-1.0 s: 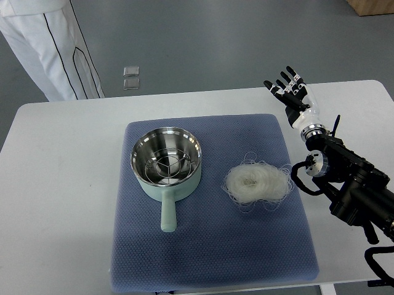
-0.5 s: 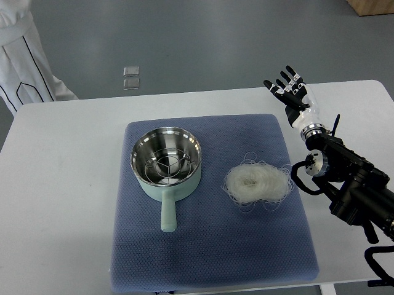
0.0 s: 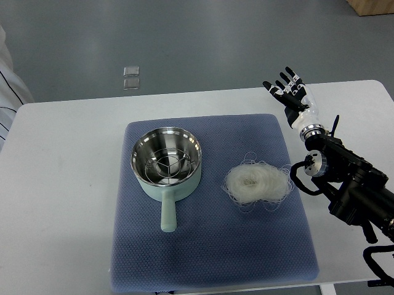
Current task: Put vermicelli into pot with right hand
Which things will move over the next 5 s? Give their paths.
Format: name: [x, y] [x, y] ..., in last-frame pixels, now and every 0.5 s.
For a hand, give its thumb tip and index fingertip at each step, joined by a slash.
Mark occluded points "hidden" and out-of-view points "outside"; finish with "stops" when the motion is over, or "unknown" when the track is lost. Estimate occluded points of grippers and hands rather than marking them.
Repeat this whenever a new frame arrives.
white vermicelli bundle: [257, 183] [257, 183] [257, 183] [257, 183] [257, 183] [257, 183] [257, 181] [257, 179] [257, 176] [247, 141] [219, 101]
black and white robot hand: [263, 83]/[286, 68] [265, 83]/[288, 68] [248, 81]/[266, 45] [261, 121]/[246, 73] [267, 165]/[237, 125] [267, 195]/[233, 158] [264, 199]/[235, 165] [261, 192]/[240, 163] [259, 185]/[245, 162] [248, 151]/[236, 127] [220, 112]/[208, 85]

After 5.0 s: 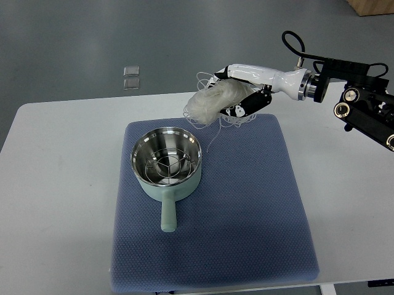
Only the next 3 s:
white vermicelli bundle: [219, 101] [176, 133] [171, 142] [173, 157] stops
black and white robot hand: [221, 111]/[209, 84] [178, 141]/[167, 116] [174, 154]/[156, 125] [176, 142]/[152, 98] [197, 99]/[194, 56] [242, 73]/[261, 48] [260, 76]/[283, 61]

